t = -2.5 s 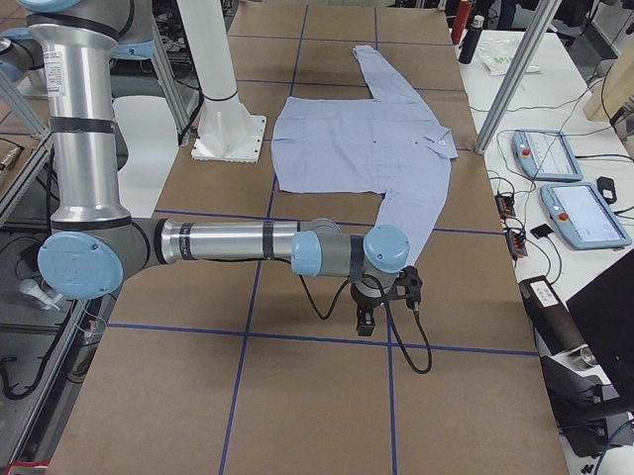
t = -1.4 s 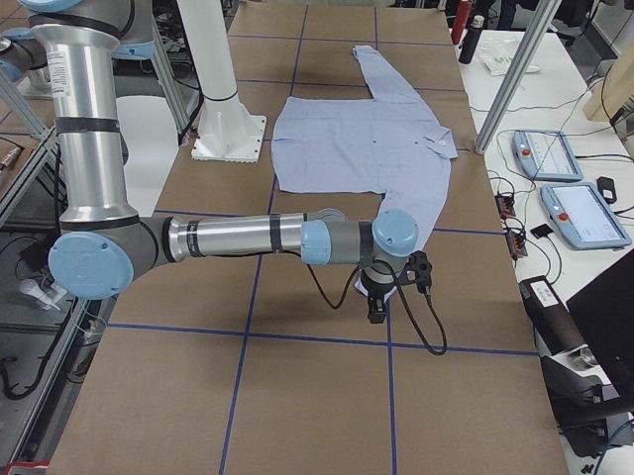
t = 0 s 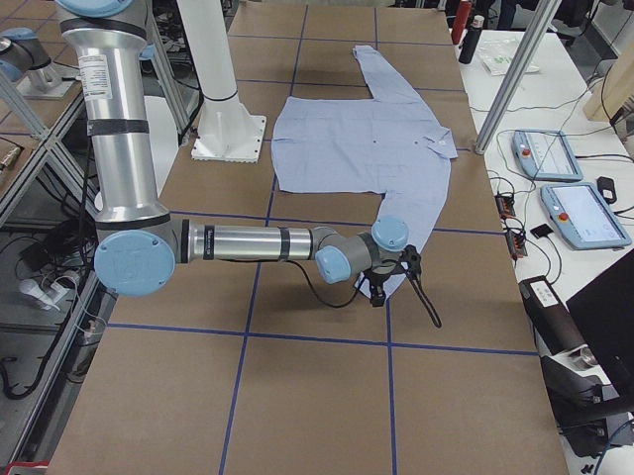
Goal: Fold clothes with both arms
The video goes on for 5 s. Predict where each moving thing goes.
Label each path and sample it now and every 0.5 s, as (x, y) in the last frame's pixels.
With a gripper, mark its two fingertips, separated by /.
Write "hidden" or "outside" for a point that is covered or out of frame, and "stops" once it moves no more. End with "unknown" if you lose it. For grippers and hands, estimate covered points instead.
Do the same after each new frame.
robot's right gripper: (368, 273)/(373, 301) (367, 264)/(371, 291) (367, 271)/(370, 297) (367, 271)/(370, 298) (363, 272)/(366, 299) (361, 276)/(363, 298) (362, 276)/(364, 295) (365, 279)/(365, 281) (375, 255)/(375, 257) (388, 194)/(389, 196) (394, 127)/(395, 129)

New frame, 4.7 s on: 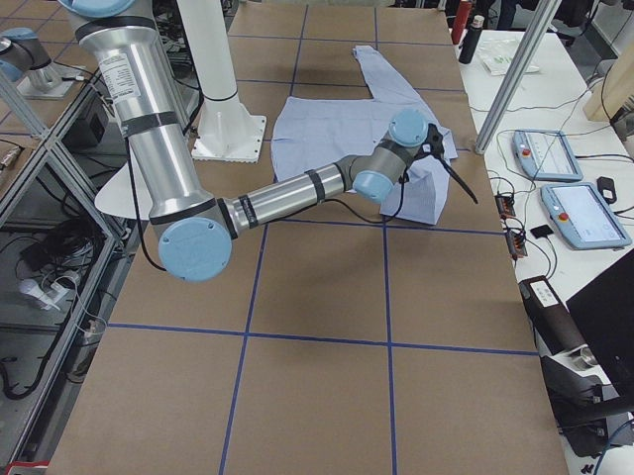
robot's right gripper: (394, 165)/(395, 167) (391, 116)/(392, 118) (392, 96)/(393, 98) (393, 95)/(394, 96) (390, 98)/(390, 99) (384, 103)/(385, 104) (379, 97)/(382, 104) (376, 94)/(383, 109) (390, 101)/(397, 117) (416, 121)/(424, 138) (425, 147)/(434, 165)

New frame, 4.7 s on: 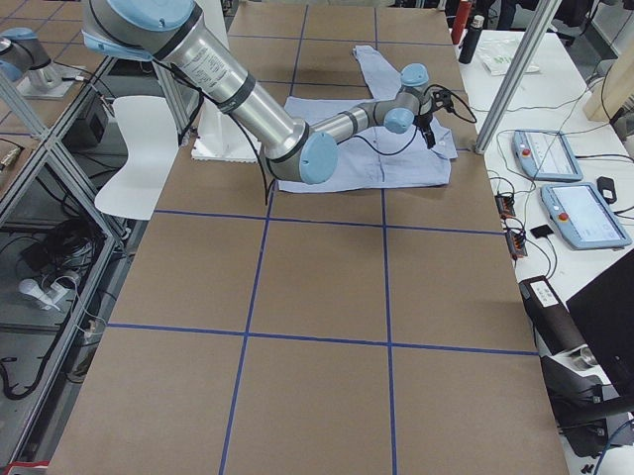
robot's left gripper: outside outside outside outside outside outside outside outside outside (377, 18)/(376, 26) (375, 30)/(375, 39)
robot's right gripper: (421, 130)/(429, 147) (428, 154)/(437, 171) (432, 170)/(440, 186) (432, 173)/(438, 186) (431, 179)/(436, 188) (435, 182)/(437, 186) (438, 184)/(438, 184) (444, 192)/(445, 192) (443, 179)/(449, 189) (437, 162)/(447, 181) (423, 165)/(431, 186)

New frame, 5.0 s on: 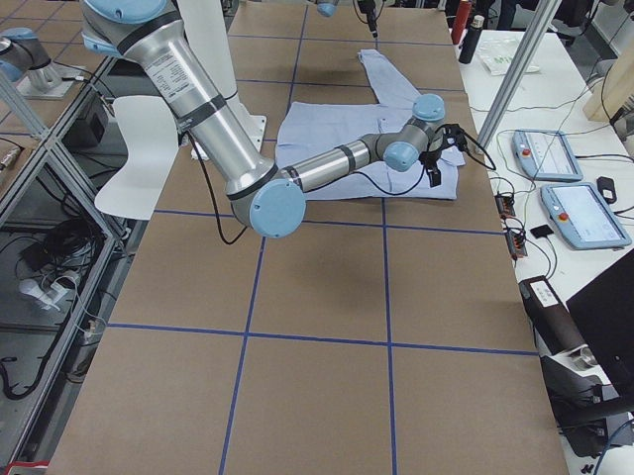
robot's left gripper: (375, 29)/(375, 38) (370, 43)/(371, 52) (368, 47)/(369, 55) (367, 48)/(368, 55) (367, 48)/(368, 55) (365, 50)/(366, 57) (365, 52)/(365, 58) (365, 55)/(366, 56) (366, 54)/(366, 54) (365, 50)/(365, 50) (380, 40)/(380, 40)
robot's right gripper: (424, 165)/(433, 186) (417, 161)/(425, 183) (417, 161)/(425, 182) (417, 160)/(425, 182) (416, 160)/(425, 181) (416, 161)/(425, 182) (416, 162)/(425, 183) (416, 163)/(425, 184) (415, 164)/(424, 185) (408, 170)/(415, 191) (389, 185)/(394, 207)

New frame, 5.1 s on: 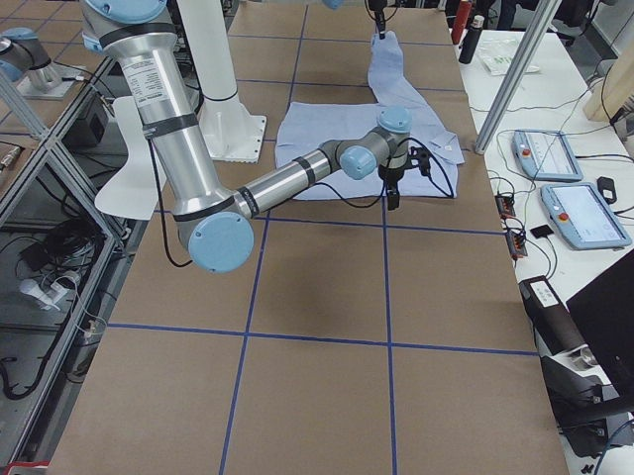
robot's left gripper: (383, 39)/(383, 39) (394, 41)/(395, 41) (402, 55)/(402, 55) (397, 73)/(397, 73) (392, 85)/(392, 85) (378, 112)/(378, 112) (370, 130)/(370, 130) (372, 130)/(375, 132) (371, 128)/(377, 130) (357, 113)/(363, 116) (343, 89)/(348, 92)
robot's right gripper: (385, 188)/(389, 210) (366, 199)/(369, 222) (359, 209)/(361, 232) (358, 211)/(360, 234) (358, 210)/(361, 233) (358, 209)/(361, 233) (358, 208)/(361, 231) (359, 206)/(361, 229) (358, 205)/(361, 228) (347, 188)/(348, 211) (317, 182)/(316, 204)

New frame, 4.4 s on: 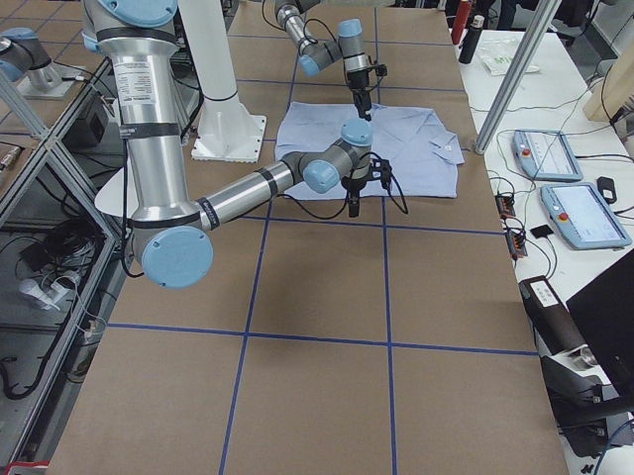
robot's left gripper: (362, 119)/(368, 122) (344, 91)/(349, 94) (342, 87)/(347, 90) (341, 87)/(347, 90) (341, 86)/(346, 89) (341, 85)/(346, 88) (341, 85)/(346, 88) (340, 85)/(346, 88) (340, 85)/(345, 87) (335, 88)/(340, 92) (315, 92)/(319, 99)
robot's right gripper: (351, 193)/(352, 216) (322, 182)/(321, 204) (300, 185)/(299, 204) (292, 188)/(292, 203) (289, 191)/(289, 201) (288, 193)/(288, 201) (287, 193)/(287, 201) (285, 193)/(285, 201) (285, 196)/(285, 197) (285, 191)/(285, 192) (286, 187)/(286, 187)

